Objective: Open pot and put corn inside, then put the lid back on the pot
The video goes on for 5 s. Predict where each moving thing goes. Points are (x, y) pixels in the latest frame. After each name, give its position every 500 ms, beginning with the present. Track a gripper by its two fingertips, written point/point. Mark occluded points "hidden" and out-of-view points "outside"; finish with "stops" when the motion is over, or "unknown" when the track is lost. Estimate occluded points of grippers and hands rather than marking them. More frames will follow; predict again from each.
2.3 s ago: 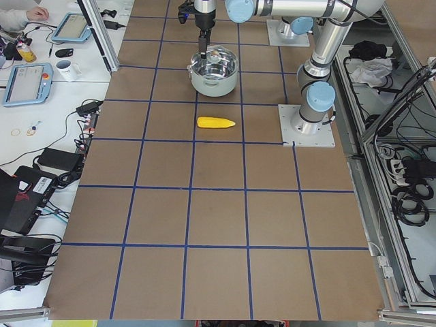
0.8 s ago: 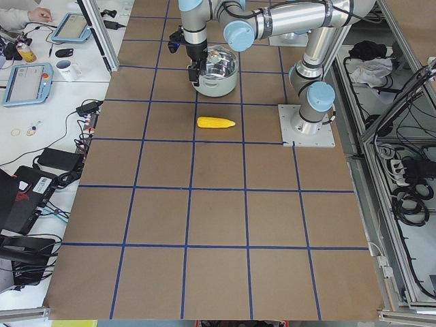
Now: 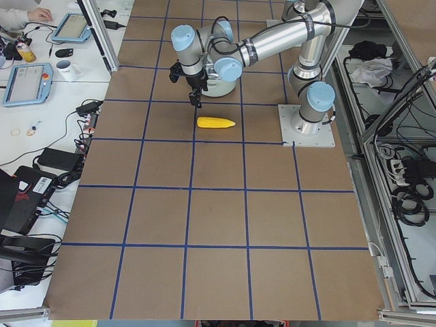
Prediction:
yellow corn cob: (215, 123) (215, 123) (215, 123) (215, 123) (215, 123) (215, 123) (215, 123) (216, 120) (219, 107) (218, 93) (213, 78)
robot's left gripper: (200, 108)/(206, 92) (202, 113)/(207, 97) (205, 119)/(210, 103) (205, 123)/(209, 107) (203, 127)/(207, 112) (203, 128)/(207, 114) (204, 126)/(206, 119) (204, 124)/(206, 118) (210, 112)/(210, 106) (206, 97)/(206, 92) (201, 81)/(202, 75)

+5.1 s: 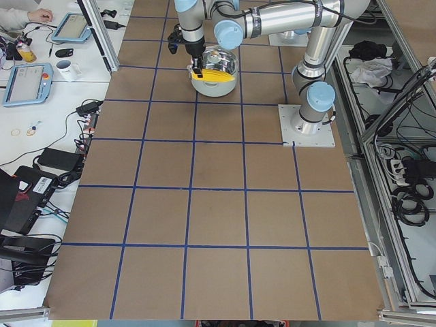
yellow corn cob: (213, 76) (212, 74) (212, 72) (212, 71) (212, 71) (212, 72) (212, 71) (212, 68) (212, 65) (214, 63) (217, 60)
robot's left gripper: (201, 79)/(201, 73) (199, 71)/(200, 66) (199, 71)/(200, 66) (200, 72)/(200, 67) (200, 72)/(201, 67) (200, 73)/(201, 67) (200, 73)/(200, 68) (199, 74)/(200, 68) (200, 71)/(201, 66) (204, 56)/(206, 51) (207, 53)/(208, 48)
robot's right gripper: outside (206, 25)/(209, 16) (203, 48)/(208, 38) (206, 56)/(210, 45) (209, 58)/(212, 51) (211, 58)/(212, 52) (211, 58)/(213, 52) (210, 51)/(212, 45) (210, 20)/(211, 15) outside outside

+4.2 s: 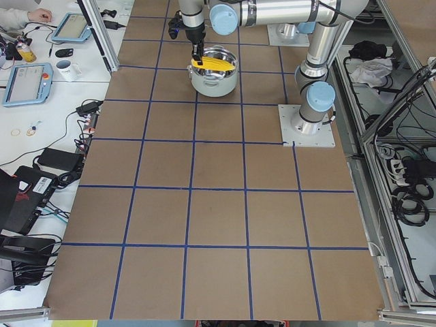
robot's left gripper: (201, 65)/(202, 60) (206, 52)/(208, 48) (207, 56)/(209, 51) (206, 62)/(208, 58) (201, 63)/(207, 52) (201, 60)/(205, 48) (197, 61)/(199, 48) (196, 63)/(196, 49) (199, 62)/(199, 48) stops
robot's right gripper: (212, 5)/outside outside outside outside outside outside outside outside outside outside outside

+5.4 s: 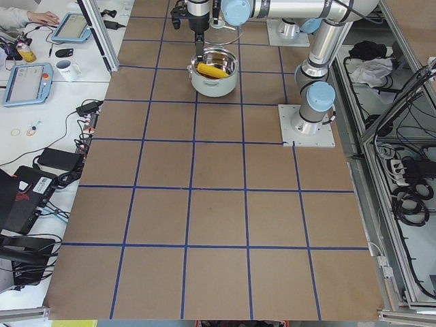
glass pot lid: (220, 30) (217, 42) (213, 54) (214, 56) (214, 58) stops
robot's right gripper: (214, 23)/(216, 18) (210, 43)/(212, 37) (209, 48)/(211, 42) (209, 50)/(211, 45) (210, 53)/(212, 47) (210, 54)/(212, 48) stops

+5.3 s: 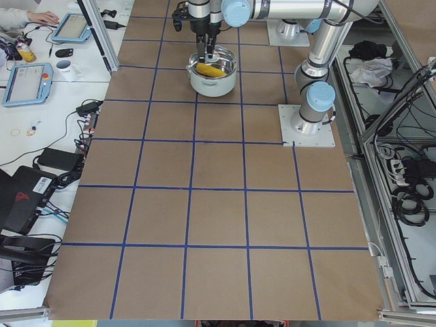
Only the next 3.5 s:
robot's right gripper: (209, 57)/(211, 51) (209, 57)/(210, 51) (206, 54)/(210, 44) (205, 28)/(209, 18) outside outside stops

